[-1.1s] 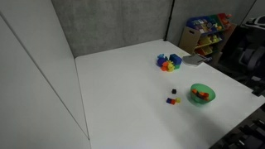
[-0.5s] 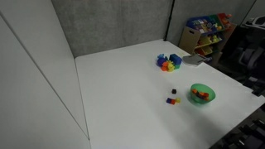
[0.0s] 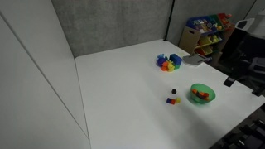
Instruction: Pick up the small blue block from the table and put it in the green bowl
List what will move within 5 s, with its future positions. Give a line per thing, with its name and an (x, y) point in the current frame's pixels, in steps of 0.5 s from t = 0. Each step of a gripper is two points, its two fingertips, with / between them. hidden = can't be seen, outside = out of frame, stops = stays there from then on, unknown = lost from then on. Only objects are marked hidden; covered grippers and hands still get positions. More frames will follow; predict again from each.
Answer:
small blue block: (169, 101) (169, 101) (169, 101) (169, 101) (169, 101) (169, 101) (169, 101) (169, 101) (169, 101) (169, 94) (176, 84)
gripper: (232, 78)/(227, 86) (215, 78)/(208, 87) (199, 79)/(194, 89) (185, 81)/(182, 91) (175, 86)/(172, 96) (171, 93)/(168, 102) (169, 95)/(166, 103) (169, 96)/(166, 104) (169, 99)/(167, 103) (169, 94)/(168, 97) (177, 83)/(176, 86)

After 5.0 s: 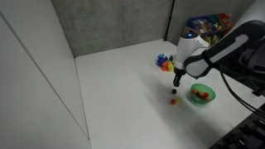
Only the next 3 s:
small blue block: (176, 84) (192, 79) (200, 89) (198, 92) stops
gripper: (177, 83)/(176, 86) (194, 78)/(192, 81) (209, 79)/(203, 82) (218, 71)/(207, 77) (221, 64)/(209, 69) (229, 54)/(215, 58) (242, 46)/(228, 50)

